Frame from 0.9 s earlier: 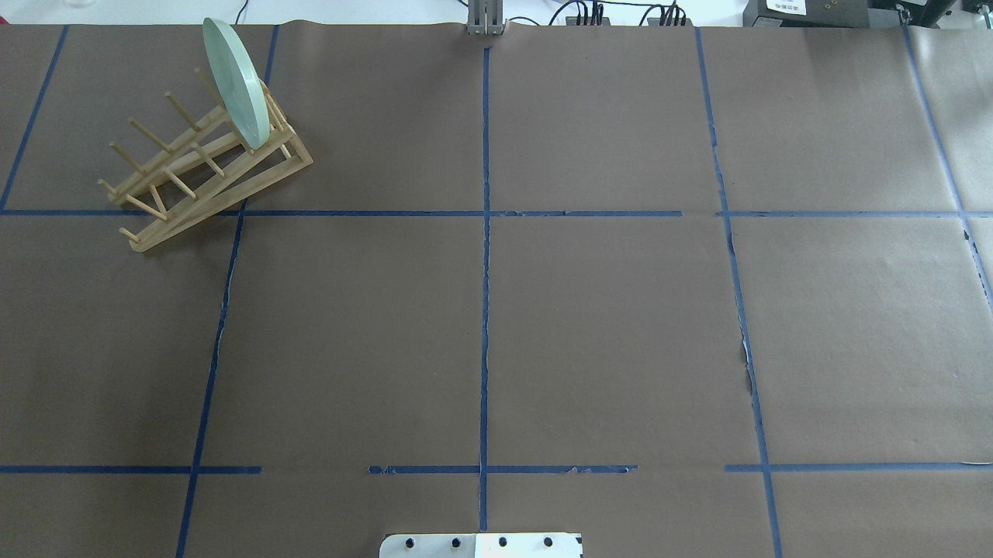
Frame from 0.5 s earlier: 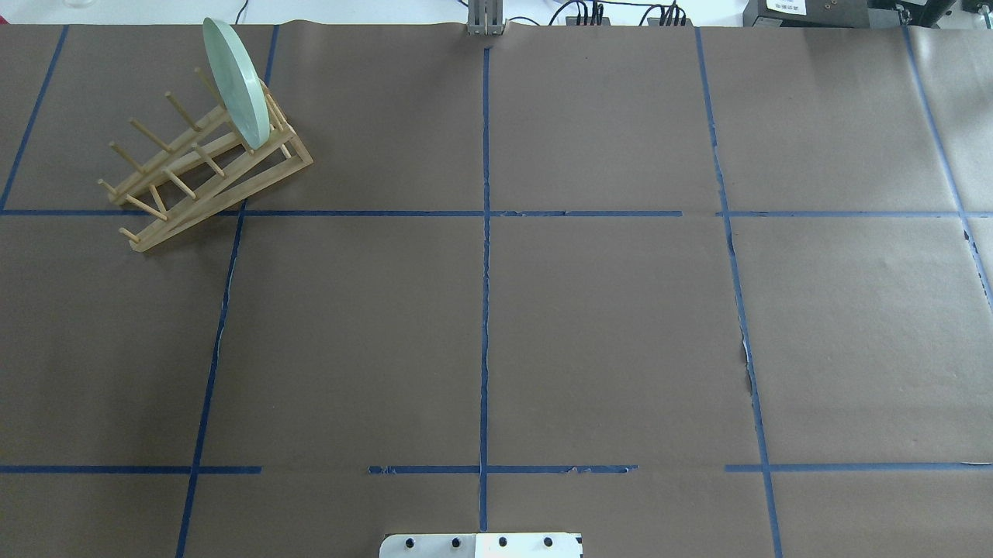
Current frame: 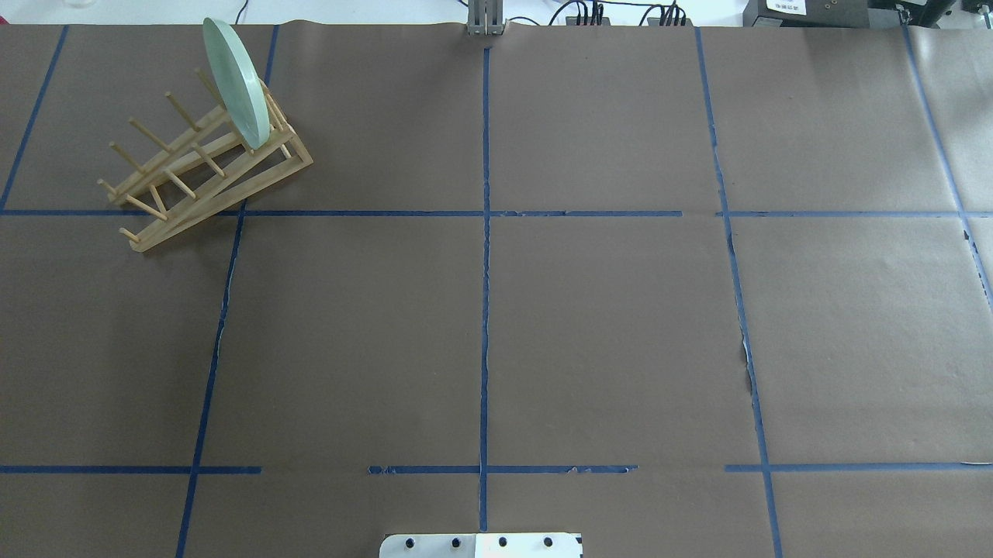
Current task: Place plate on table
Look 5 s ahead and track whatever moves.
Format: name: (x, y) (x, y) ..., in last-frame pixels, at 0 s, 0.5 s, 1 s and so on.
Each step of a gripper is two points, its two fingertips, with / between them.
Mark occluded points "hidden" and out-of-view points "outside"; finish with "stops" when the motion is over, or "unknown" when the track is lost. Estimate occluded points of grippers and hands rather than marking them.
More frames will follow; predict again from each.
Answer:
pale green plate: (236, 82) (236, 82) (236, 82) (236, 82) (236, 82) (236, 82) (236, 82) (225, 45) (261, 95) (319, 187) (377, 279)
black robot gripper: outside outside outside outside (200, 23)/(174, 0) (214, 38)/(197, 1) (223, 36)/(228, 11) outside outside outside (394, 226)/(403, 222)

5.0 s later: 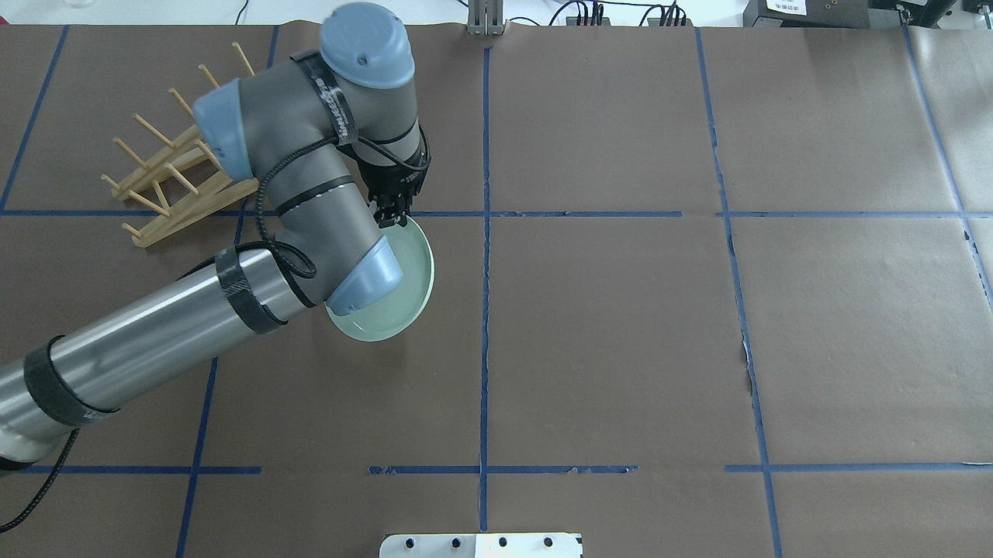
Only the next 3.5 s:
pale green plate: (377, 279) (361, 313) (334, 328) stops
black robot gripper: (394, 226)/(403, 222) (388, 266)/(396, 260) (362, 282)/(369, 274) (339, 255)/(374, 238) (200, 112)/(279, 76) outside outside outside

